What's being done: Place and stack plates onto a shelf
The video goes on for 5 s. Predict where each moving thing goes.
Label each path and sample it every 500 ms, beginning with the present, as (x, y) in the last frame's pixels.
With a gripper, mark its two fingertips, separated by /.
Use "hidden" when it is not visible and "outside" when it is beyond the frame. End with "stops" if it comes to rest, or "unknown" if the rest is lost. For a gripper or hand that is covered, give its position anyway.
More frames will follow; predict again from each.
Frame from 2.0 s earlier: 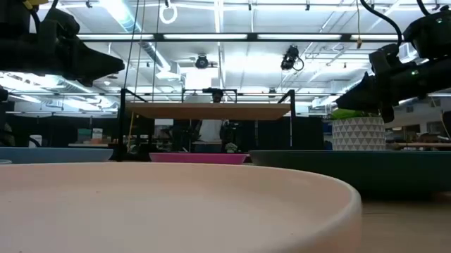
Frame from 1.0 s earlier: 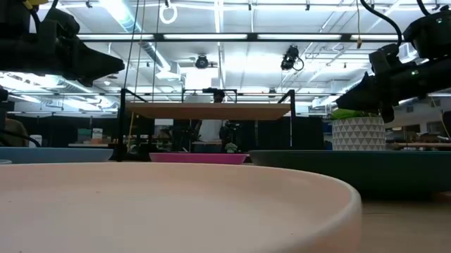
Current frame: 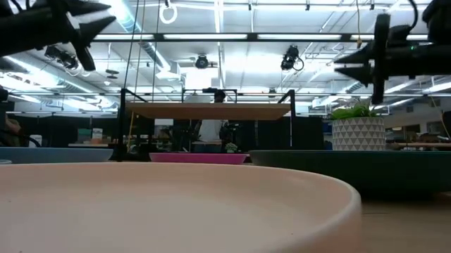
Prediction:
dark green plate: (363, 174) (363, 174) (363, 174) (363, 174) (363, 174) (363, 174) (327, 126) (292, 79) (262, 45) (257, 63) (251, 82)
robot's left gripper: (117, 17)/(113, 7) (107, 0)/outside outside outside outside outside outside outside outside stops
robot's right gripper: (334, 62)/(334, 68) (343, 16)/(340, 23) (347, 60)/(348, 63) (362, 84)/(361, 95) (373, 123)/(375, 132) (379, 158)/(383, 163) (373, 169)/(374, 169) (328, 83)/(329, 83) (283, 61)/(283, 62) (267, 83)/(267, 83) (270, 99)/(271, 100)

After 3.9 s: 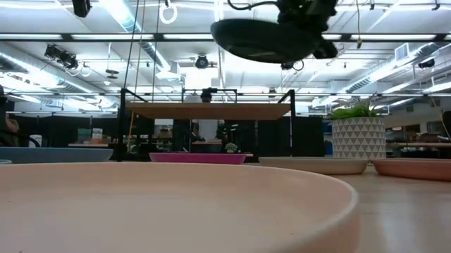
dark green plate: (264, 41) (258, 59) (252, 78) (246, 97) stops
robot's right gripper: (290, 61)/(291, 61) (268, 77)/(268, 77) (269, 99)/(270, 99) (274, 98)/(279, 101) (282, 55)/(287, 59) (310, 41)/(314, 47) (406, 70)/(396, 80) outside outside outside (335, 18)/(335, 18)

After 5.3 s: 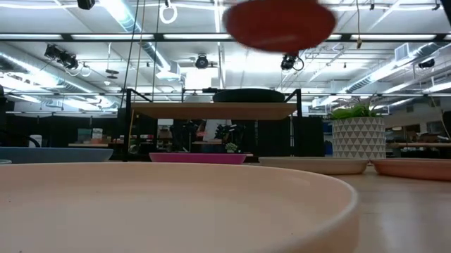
red plate: (280, 24) (268, 52) (256, 81) (251, 92) stops
blue plate: (48, 156) (48, 156) (48, 156) (48, 156) (48, 156) (48, 156) (48, 156) (48, 156) (48, 156) (50, 156) (72, 135)
robot's left gripper: outside outside outside outside (107, 20)/outside (108, 88)/(105, 73) (79, 124)/(83, 117) (49, 142)/(52, 140) (37, 153)/(41, 152) (27, 160)/(32, 160) (33, 142)/(34, 142)
robot's right gripper: (291, 51)/(291, 51) (274, 75)/(274, 75) (273, 95)/(274, 95) (273, 87)/(280, 92) (284, 33)/(289, 39) outside outside outside/(269, 3) outside outside outside

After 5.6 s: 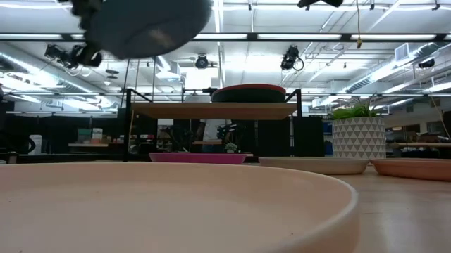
blue plate: (149, 21) (217, 29) (239, 49) (247, 60) (250, 58) (250, 67) (250, 79) (251, 88) stops
robot's left gripper: (123, 59)/(123, 59) (191, 53)/(192, 53) (211, 66)/(211, 66) (221, 77)/(222, 76) (224, 65)/(224, 65) (218, 76)/(218, 76) (220, 85)/(221, 84) (223, 77)/(228, 72) (230, 45)/(232, 38) (218, 51)/(218, 43) (150, 67)/(143, 53)
robot's right gripper: outside/(299, 7) outside/(307, 11) (301, 8)/(306, 17) (293, 13)/(299, 22) (289, 15)/(294, 23) (286, 9)/(290, 17) (286, 7)/(289, 16) (288, 10)/(292, 19) (306, 22)/(310, 30) stops

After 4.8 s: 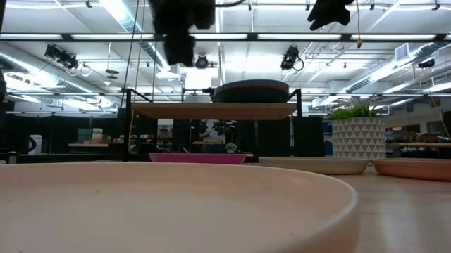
pale green plate: (1, 162) (1, 162) (1, 162) (1, 162) (21, 142) (69, 90) (117, 38) (185, 47) (180, 80) (175, 94) (180, 95)
robot's left gripper: (190, 65)/(189, 54) (78, 98)/(63, 82) outside (6, 157)/outside outside outside (73, 74)/(73, 73) (157, 60)/(158, 60) (152, 81)/(153, 81) (149, 92)/(149, 92) (154, 93)/(155, 93)
robot's right gripper: (308, 21)/(310, 29) (308, 18)/(309, 27) (308, 17)/(309, 26) (308, 17)/(309, 26) (308, 17)/(309, 26) (307, 17)/(308, 25) (304, 15)/(305, 23) (304, 14)/(303, 22) (300, 8)/(299, 17) stops

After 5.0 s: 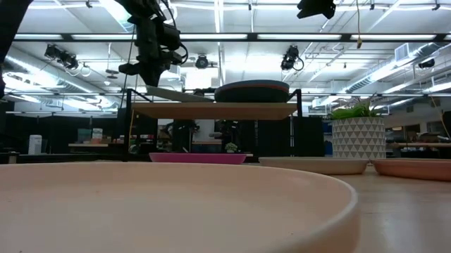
pale peach plate: (151, 214) (151, 214) (151, 214) (151, 214) (151, 214) (151, 214) (145, 213) (138, 165) (132, 105) (140, 58) (192, 60)
robot's left gripper: (154, 93)/(155, 93) (153, 94)/(161, 92) (183, 48)/(186, 41) (188, 39)/(192, 19) (133, 116)/(140, 99) (120, 163)/(126, 152) (109, 170)/(111, 165) (117, 168)/(120, 163) (108, 188)/(108, 187) (141, 101)/(142, 101) (157, 76)/(157, 76)
robot's right gripper: (297, 8)/(297, 16) (297, 8)/(297, 17) (299, 12)/(299, 20) (299, 16)/(300, 23) (299, 15)/(299, 22) (300, 15)/(300, 22) (300, 15)/(300, 23) (300, 15)/(300, 22) (301, 17)/(301, 24) (300, 16)/(300, 23) (297, 15)/(298, 22)

